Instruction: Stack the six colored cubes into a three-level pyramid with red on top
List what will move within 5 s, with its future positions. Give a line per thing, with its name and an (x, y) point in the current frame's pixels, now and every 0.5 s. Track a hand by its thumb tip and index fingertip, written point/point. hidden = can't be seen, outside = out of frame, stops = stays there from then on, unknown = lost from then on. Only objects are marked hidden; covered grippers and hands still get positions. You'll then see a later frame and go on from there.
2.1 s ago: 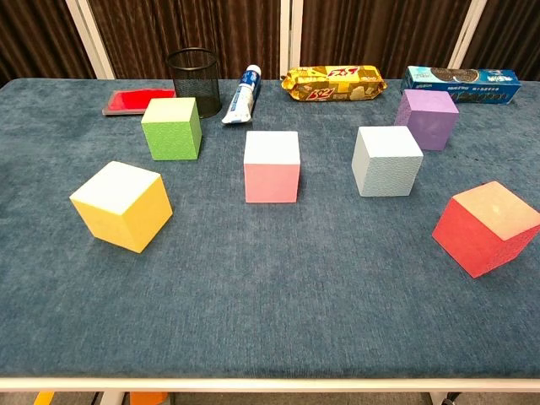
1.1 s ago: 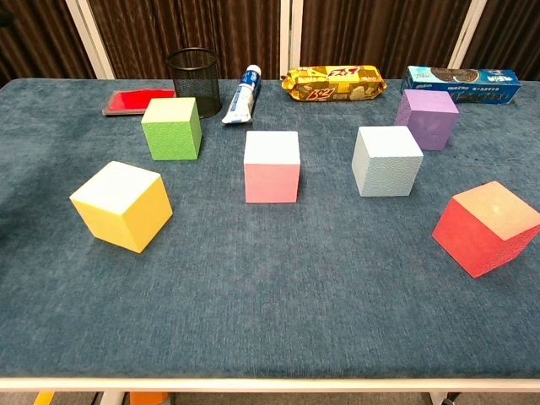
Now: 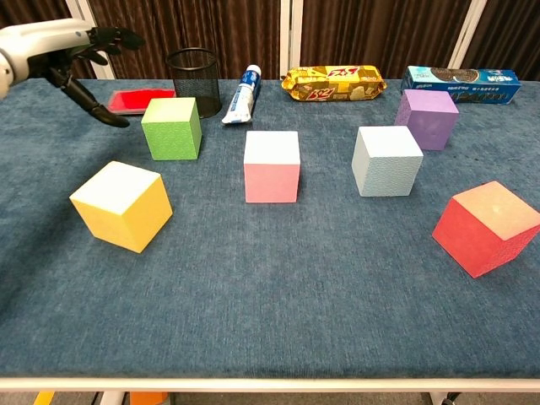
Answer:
green cube: (172, 128) (172, 128) (174, 121) (177, 124) (185, 139) (196, 150) (206, 156) (211, 162) (212, 166) stops
left robot hand: (128, 124)/(143, 42) (151, 129)/(163, 59) (160, 130)/(168, 66) (161, 136)/(171, 66) (169, 152)/(180, 78) (180, 163)/(191, 89) (190, 169)/(201, 94) (196, 176)/(206, 101) (198, 179)/(208, 105) (200, 181)/(211, 107) (201, 180)/(212, 109)

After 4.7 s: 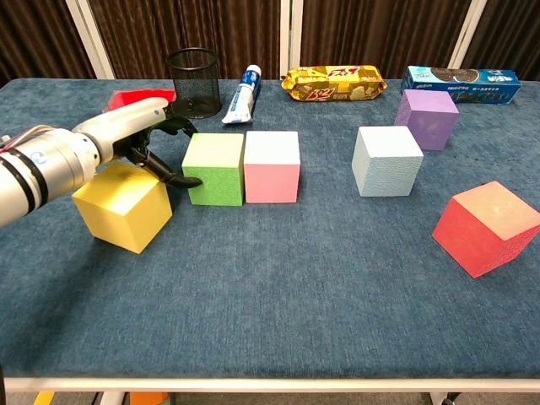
left robot hand: (202, 182)/(213, 108) (200, 178)/(212, 110) (202, 172)/(212, 120) (204, 168)/(212, 129) (207, 166)/(211, 133) (210, 166)/(213, 132) (213, 167)/(216, 133) stops

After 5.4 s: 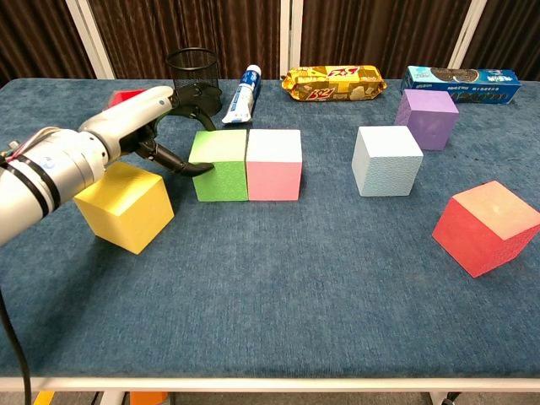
light blue cube: (386, 161) (386, 161) (386, 161) (386, 161) (386, 161) (386, 161) (386, 161) (377, 145) (349, 158) (338, 159) (332, 162)
left robot hand: (213, 165)/(214, 132) (215, 168)/(216, 132) (214, 177)/(222, 127) (189, 153)/(196, 87) outside outside outside outside outside outside outside
right robot hand: outside outside outside outside outside (419, 162)/(373, 82) (402, 176)/(356, 101) (381, 151)/(341, 73) (353, 163)/(308, 88) (339, 163)/(300, 89) (332, 167)/(294, 94)

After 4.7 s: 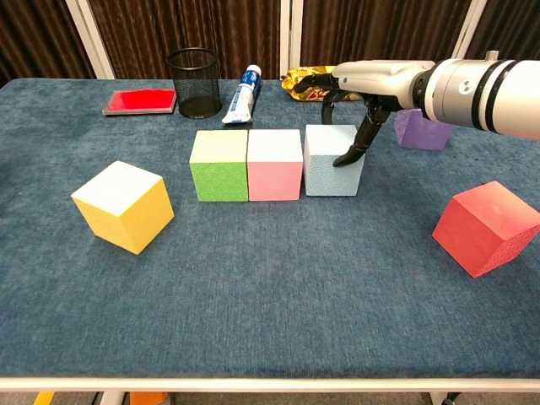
right robot hand: (334, 165)/(296, 91) (331, 168)/(292, 95) (329, 167)/(290, 94) (329, 168)/(291, 94) (324, 169)/(286, 95) (321, 170)/(283, 97) (320, 171)/(282, 102) (324, 170)/(283, 102) (344, 149)/(304, 77) (374, 128)/(344, 55) (357, 153)/(326, 86)

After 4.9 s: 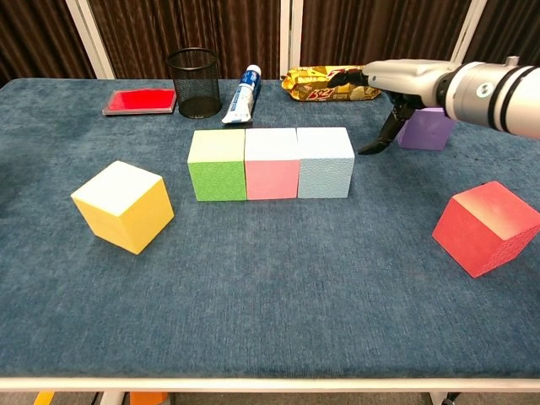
purple cube: (426, 120) (426, 120) (426, 120) (426, 120) (426, 120) (426, 120) (427, 85) (419, 48) (377, 70) (342, 93) (325, 101)
left robot hand: outside outside outside outside outside outside outside (31, 187)/(62, 94) (13, 190)/(41, 97) (0, 192)/(21, 99) outside
right robot hand: (359, 153)/(327, 85) (353, 154)/(319, 88) (353, 154)/(320, 88) (415, 133)/(384, 64) (465, 124)/(433, 58) (437, 131)/(409, 72) (431, 97)/(410, 25) (426, 60)/(389, 3) (388, 80)/(336, 14) (353, 102)/(294, 27) (333, 111)/(280, 36)

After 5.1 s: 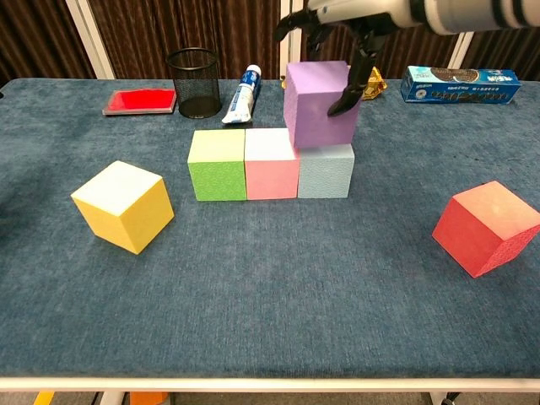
purple cube: (321, 104) (314, 112) (313, 113) (309, 115) (305, 118) stops
left robot hand: outside outside outside outside outside outside outside outside outside (16, 200)/(73, 114) (73, 207)/(139, 134)
right robot hand: (328, 114)/(277, 39) (317, 122)/(269, 51) (315, 124)/(272, 53) (310, 125)/(268, 54) (306, 128)/(264, 58) (305, 130)/(264, 61) (311, 138)/(266, 70) (315, 139)/(267, 68) (374, 50)/(330, 14) outside outside

